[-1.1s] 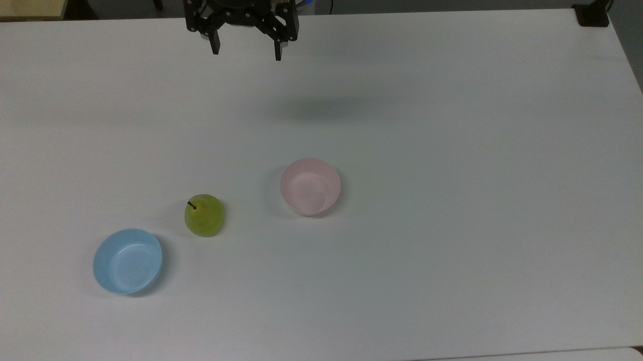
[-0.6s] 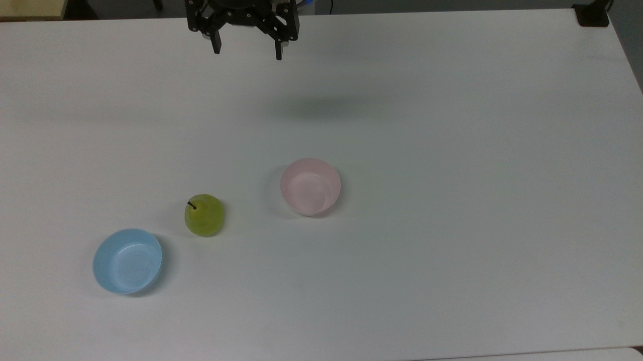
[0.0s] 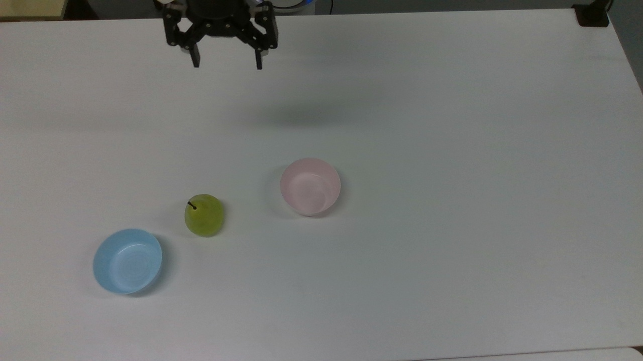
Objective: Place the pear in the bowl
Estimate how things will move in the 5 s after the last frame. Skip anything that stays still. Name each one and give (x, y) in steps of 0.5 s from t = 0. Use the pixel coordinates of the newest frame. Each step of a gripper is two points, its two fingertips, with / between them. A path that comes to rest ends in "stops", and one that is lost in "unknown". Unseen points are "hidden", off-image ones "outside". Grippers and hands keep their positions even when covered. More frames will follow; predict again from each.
green pear: (204, 216) (204, 216) (204, 216) (204, 216) (203, 216) (202, 217) (191, 204) (211, 175) (260, 148) (295, 166) (307, 187)
gripper: (200, 62)/(258, 63) (163, 112)/(220, 114) (169, 168)/(222, 170) (177, 201)/(226, 203) (180, 213)/(227, 214) (186, 218)/(221, 219) (175, 216)/(212, 217) (163, 161)/(204, 163) (247, 146)/(286, 146) (278, 166)/(314, 167) (292, 187)/(326, 186)

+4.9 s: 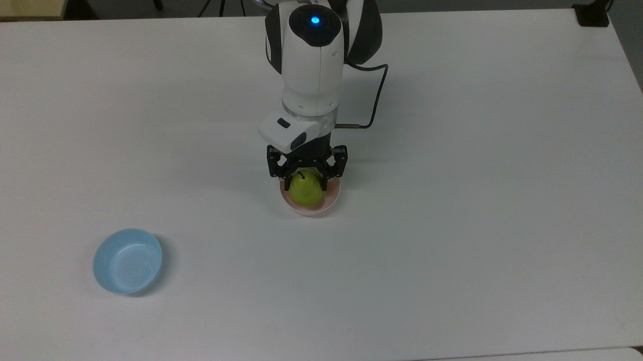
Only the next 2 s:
gripper: (292, 186)/(326, 185) (296, 188)/(329, 187) (293, 187)/(335, 186) (282, 158)/(332, 158) (239, 89)/(294, 95)

